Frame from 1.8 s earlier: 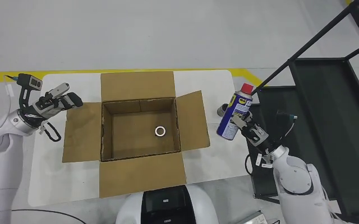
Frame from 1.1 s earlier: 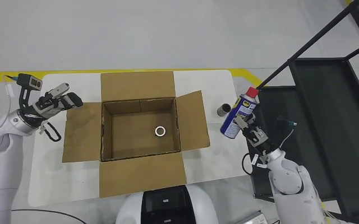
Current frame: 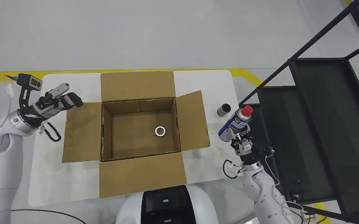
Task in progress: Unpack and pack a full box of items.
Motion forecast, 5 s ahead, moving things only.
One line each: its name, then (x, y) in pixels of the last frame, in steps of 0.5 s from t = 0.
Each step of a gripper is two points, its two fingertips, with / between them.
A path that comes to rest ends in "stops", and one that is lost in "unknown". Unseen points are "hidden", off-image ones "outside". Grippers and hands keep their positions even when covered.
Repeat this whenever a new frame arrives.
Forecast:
blue spray can with red cap: (235, 124) (245, 122) (243, 116) (241, 113) (240, 112) (239, 114) (238, 117) (239, 119) (240, 117) (241, 113) (241, 110)
robot's right gripper: (229, 126)/(240, 122) (237, 123)/(249, 121) (236, 117)/(249, 117) (235, 112)/(248, 113) (233, 111)/(245, 112) (232, 115)/(244, 115) (230, 114)/(244, 115) (225, 116)/(251, 118) (232, 112)/(248, 113) (239, 104)/(252, 106) (233, 106)/(247, 107)

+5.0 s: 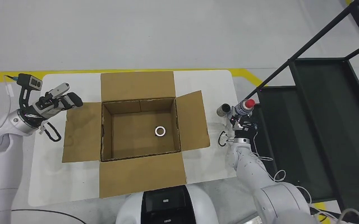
robot's right gripper: (233, 106)/(247, 107) (230, 109)/(246, 111) (232, 114)/(258, 117) (234, 117)/(262, 116) (236, 116)/(265, 116) (232, 109)/(261, 105) (193, 131)/(218, 102) (172, 144)/(191, 110) (171, 142)/(190, 109) (149, 142)/(159, 109) (152, 144)/(160, 113)

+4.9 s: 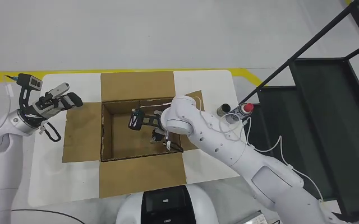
small roll of tape: hidden hidden hidden hidden hidden hidden (160, 132) (159, 131) (152, 130) (144, 128) (144, 128)
robot's right gripper: (152, 144)/(160, 113) (152, 144)/(160, 113) (152, 144)/(160, 113) (152, 144)/(160, 113) (157, 142)/(162, 113) (159, 136)/(162, 116) (159, 134)/(161, 121) (160, 131)/(160, 128) (150, 124)/(151, 124) (145, 123)/(145, 123) (145, 123)/(145, 123)

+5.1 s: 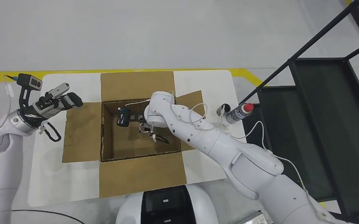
small roll of tape: (144, 128) (144, 126) hidden hidden hidden hidden (230, 146) (228, 147) stops
robot's right gripper: (145, 123)/(145, 123) (144, 122)/(144, 121) (165, 129)/(165, 129) (171, 130)/(171, 130) (190, 131)/(190, 130) (229, 140)/(229, 140) (233, 144)/(234, 143) (231, 145)/(232, 145) (224, 150)/(237, 139) (225, 158)/(241, 138) (225, 156)/(238, 141)

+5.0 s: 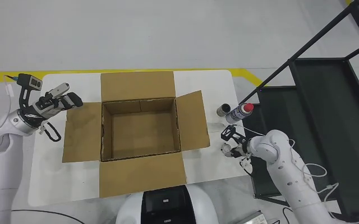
small roll of tape: (226, 148) (226, 148) (226, 148) (226, 148) (229, 138) (213, 131) (183, 129) (159, 129) (160, 131) hidden hidden
robot's right gripper: (225, 156)/(238, 141) (225, 152)/(234, 143) (224, 150)/(231, 143) (227, 146)/(227, 146) (232, 137)/(233, 137) (217, 120)/(218, 119) (171, 125)/(171, 125) (160, 124)/(160, 123) (161, 128)/(161, 127) (161, 130)/(162, 129) (153, 139)/(164, 112)

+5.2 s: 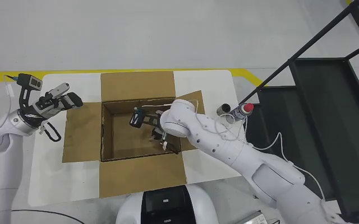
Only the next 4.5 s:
robot's right gripper: (151, 142)/(162, 113) (172, 148)/(180, 110) (223, 128)/(242, 98) (229, 125)/(250, 99) (236, 118)/(260, 96) (238, 119)/(260, 104) (236, 120)/(258, 107) (232, 119)/(253, 108) (228, 115)/(249, 105) (232, 109)/(243, 105)

